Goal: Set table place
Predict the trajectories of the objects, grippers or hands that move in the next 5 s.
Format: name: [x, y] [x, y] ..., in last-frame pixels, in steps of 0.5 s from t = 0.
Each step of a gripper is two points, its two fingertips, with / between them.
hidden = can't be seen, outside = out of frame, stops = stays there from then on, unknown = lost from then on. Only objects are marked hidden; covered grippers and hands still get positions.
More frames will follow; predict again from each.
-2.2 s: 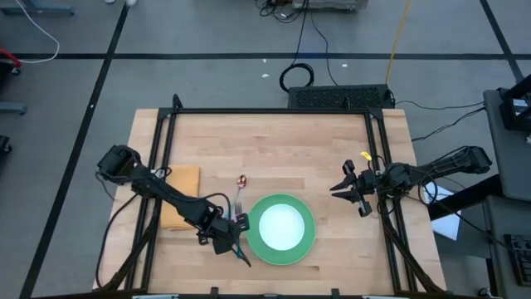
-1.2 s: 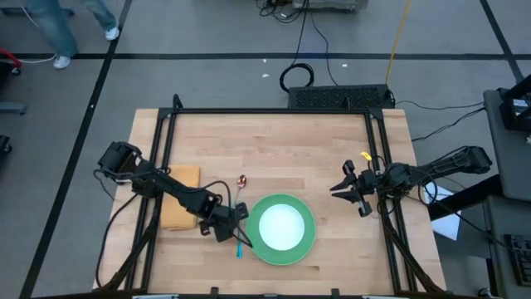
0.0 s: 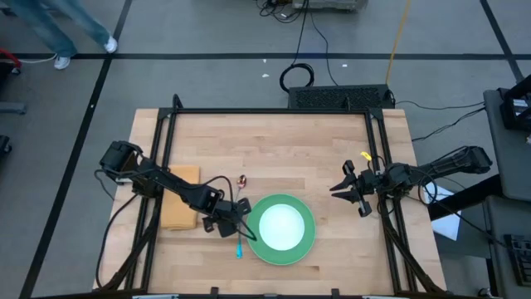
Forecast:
robot's left gripper: [240, 220]/[240, 220] [239, 218]/[239, 218] [236, 219]/[236, 219] [233, 222]/[233, 222] [230, 187]/[230, 188] [219, 163]/[220, 171] [205, 157]/[205, 158] [206, 165]/[206, 165] [205, 167]/[205, 167] [206, 162]/[206, 163] [206, 162]/[206, 162]
robot's right gripper: [331, 195]/[329, 192] [330, 196]/[329, 192] [331, 196]/[329, 192] [331, 195]/[329, 192] [330, 196]/[329, 192] [330, 196]/[328, 192] [330, 195]/[329, 192] [331, 195]/[330, 191] [329, 191]/[328, 188] [316, 184]/[317, 181] [290, 184]/[291, 176]

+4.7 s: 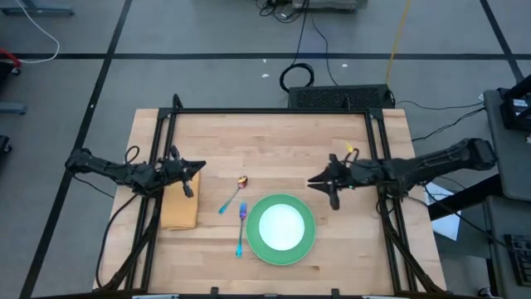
robot's right gripper: [307, 184]/[308, 180] [279, 181]/[279, 171] [257, 184]/[255, 175] [242, 187]/[238, 178] [233, 195]/[229, 186] [228, 197]/[224, 189] [227, 196]/[223, 188] [220, 193]/[218, 184] [226, 202]/[223, 194] [229, 201]/[226, 193] [232, 202]/[229, 194]

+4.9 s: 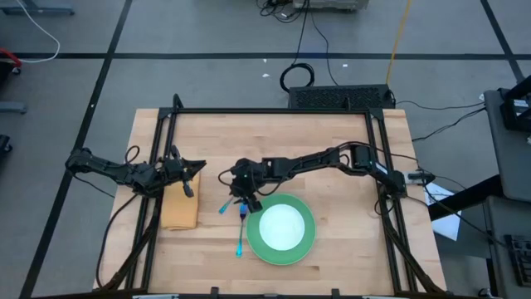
iridescent spoon: [234, 194] [234, 194] [234, 194] [234, 194] [234, 195] [234, 195] [232, 195] [230, 193] [226, 190] [236, 192] [243, 187]
robot's right gripper: [233, 202]/[229, 194] [231, 201]/[229, 193] [232, 200]/[229, 193] [233, 197]/[230, 190] [234, 197]/[232, 192] [236, 196]/[234, 191] [234, 194]/[234, 193] [229, 191]/[229, 191] [228, 187]/[228, 187] [233, 180]/[233, 180] [246, 170]/[246, 170]

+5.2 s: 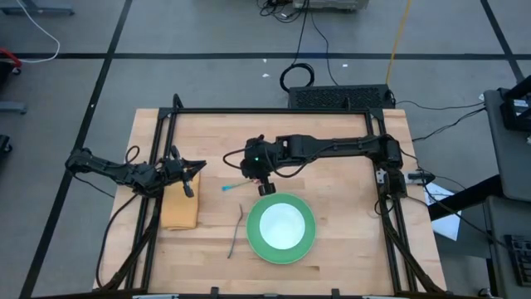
robot's left gripper: [206, 161]/[206, 163] [206, 161]/[206, 163] [206, 161]/[206, 163] [206, 162]/[207, 164] [206, 162]/[207, 164] [206, 162]/[207, 164] [207, 165]/[208, 166] [207, 165]/[208, 167] [207, 165]/[208, 166] [212, 184]/[212, 186] [214, 211]/[213, 213]
robot's right gripper: [247, 171]/[247, 171] [247, 170]/[247, 170] [249, 170]/[249, 170] [285, 161]/[285, 161] [315, 161]/[315, 161] [320, 164]/[320, 164] [321, 167]/[321, 167] [323, 164]/[323, 164] [327, 163]/[327, 163] stops

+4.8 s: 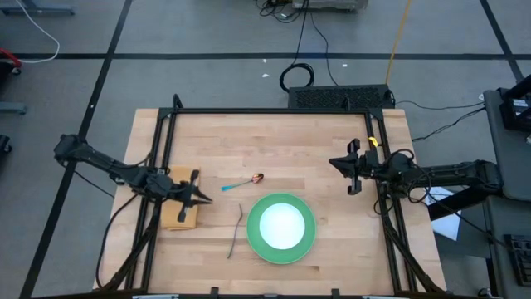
robot's left gripper: [213, 202]/[212, 204] [222, 214]/[221, 216] [234, 238]/[234, 239] [235, 218]/[235, 220] [234, 233]/[234, 235] [234, 227]/[235, 227] [235, 228]/[240, 233] [232, 234]/[241, 241] [231, 235]/[237, 240] stops

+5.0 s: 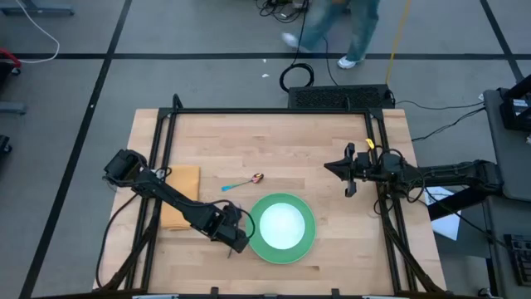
iridescent fork: [236, 231] [236, 231] [234, 230] [230, 227] [225, 224] [227, 225] [223, 223] [220, 222] stops
robot's left gripper: [231, 231]/[238, 237] [230, 235]/[237, 241] [232, 234]/[233, 234] [227, 228]/[227, 228] [213, 227]/[213, 227] [219, 226]/[219, 226] [215, 225]/[215, 225] [213, 224]/[213, 224] [211, 224]/[214, 226] [212, 224]/[218, 230] [223, 214]/[227, 219]

